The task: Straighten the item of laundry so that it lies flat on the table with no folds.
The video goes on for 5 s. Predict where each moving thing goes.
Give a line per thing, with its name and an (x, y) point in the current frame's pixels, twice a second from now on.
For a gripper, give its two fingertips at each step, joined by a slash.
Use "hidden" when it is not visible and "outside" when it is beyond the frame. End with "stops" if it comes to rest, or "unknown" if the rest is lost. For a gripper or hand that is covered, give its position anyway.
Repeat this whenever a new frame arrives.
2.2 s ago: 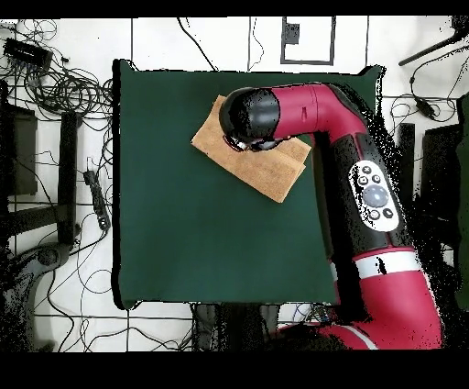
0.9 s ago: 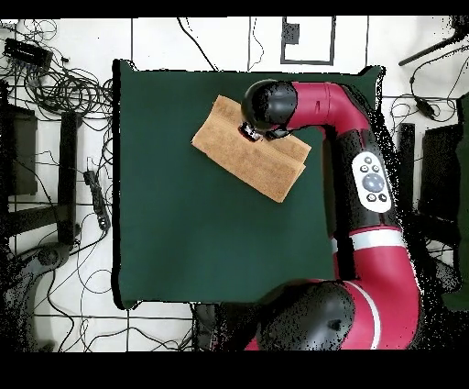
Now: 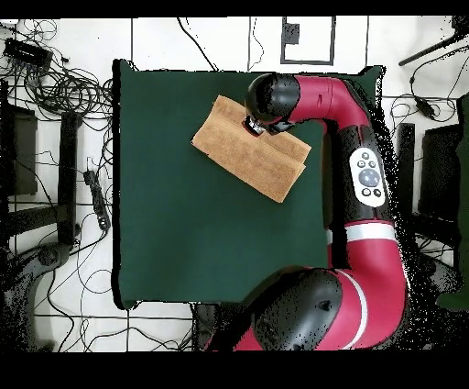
gripper: (254, 128)/(264, 118) (257, 125)/(267, 115) (258, 125)/(268, 114) (259, 125)/(268, 114) (258, 130)/(268, 119) (257, 134)/(266, 123) (261, 130)/(270, 119) (267, 123)/(277, 113) (267, 125)/(277, 115) (267, 125)/(277, 115) (269, 121)/(278, 111)

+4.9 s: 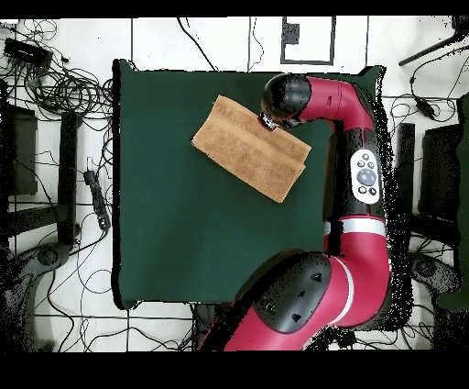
gripper: (268, 123)/(277, 113) (272, 115)/(282, 104) (275, 110)/(285, 99) (273, 113)/(283, 102) (270, 117)/(280, 106) (270, 115)/(280, 104) (270, 113)/(280, 102) (269, 116)/(279, 105) (270, 118)/(280, 106) (268, 119)/(277, 108) (265, 124)/(273, 113)

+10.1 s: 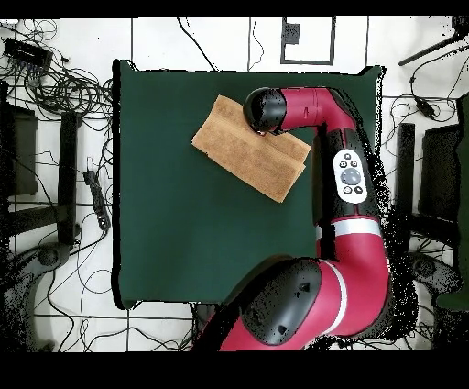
gripper: (262, 125)/(270, 113) (262, 125)/(271, 113) (263, 125)/(271, 114) (262, 125)/(271, 114) (263, 124)/(269, 118) (265, 121)/(265, 121) (265, 121)/(265, 121) (265, 121)/(265, 121) (265, 121)/(265, 121) (265, 121)/(265, 121) (264, 127)/(264, 127)

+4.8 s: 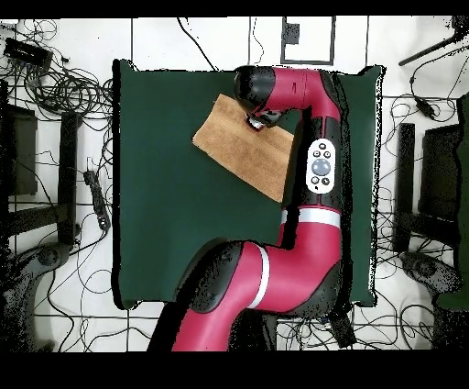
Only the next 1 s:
gripper: (266, 123)/(266, 123) (263, 134)/(263, 134) (262, 144)/(262, 144)

